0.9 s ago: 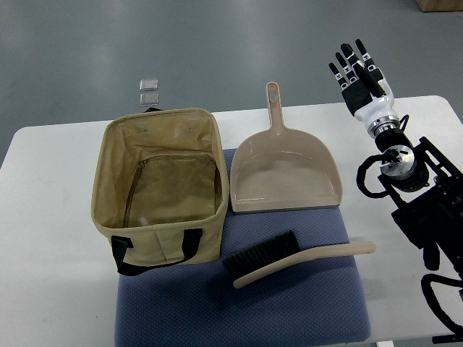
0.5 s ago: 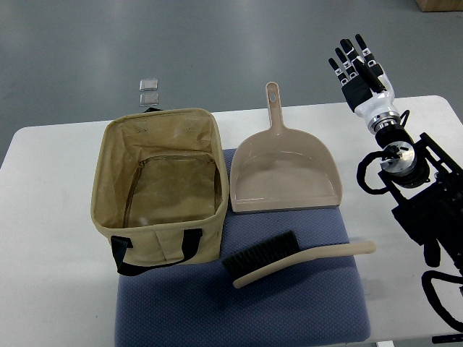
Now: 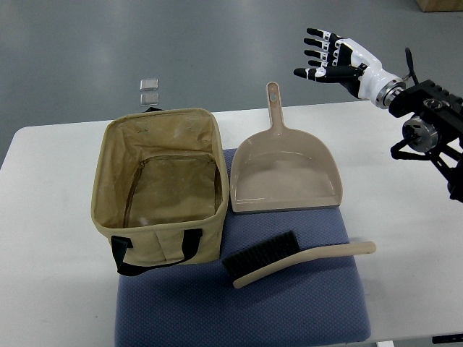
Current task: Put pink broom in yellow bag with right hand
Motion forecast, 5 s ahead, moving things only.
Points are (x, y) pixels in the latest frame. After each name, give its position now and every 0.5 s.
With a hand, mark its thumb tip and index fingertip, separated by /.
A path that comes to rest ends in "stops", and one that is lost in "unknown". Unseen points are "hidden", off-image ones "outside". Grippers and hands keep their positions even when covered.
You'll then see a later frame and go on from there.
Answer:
pink hand broom with black bristles: (291, 258) (291, 258) (291, 258) (291, 258) (292, 258) (291, 254) (288, 248) (286, 242) (306, 203) (325, 147) (271, 109)
black and white robot hand: (295, 72)/(308, 30) (338, 153)/(305, 104) (348, 233)/(311, 185) (338, 269)/(304, 221) (336, 272)/(307, 231) (333, 262)/(309, 230) (327, 248)/(308, 225) (322, 234)/(308, 220) (345, 196)/(332, 185) (368, 144)/(356, 132) (317, 103)/(305, 90)

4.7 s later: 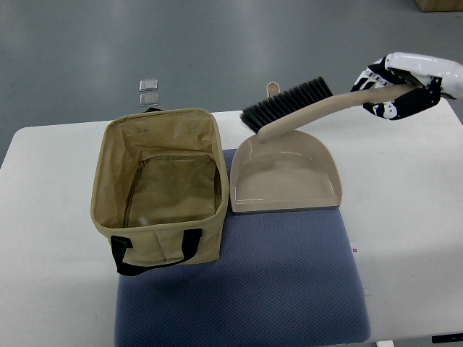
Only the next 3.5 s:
pink hand broom with black bristles: (318, 108) (241, 109) (177, 120) (171, 161) (181, 173) stops
black and white robot hand: (364, 106)/(352, 93) (287, 100)/(274, 88) (221, 103)/(208, 92) (207, 136)/(192, 127) (213, 135)/(189, 115) (224, 106)/(186, 56) outside (365, 50)/(362, 21)

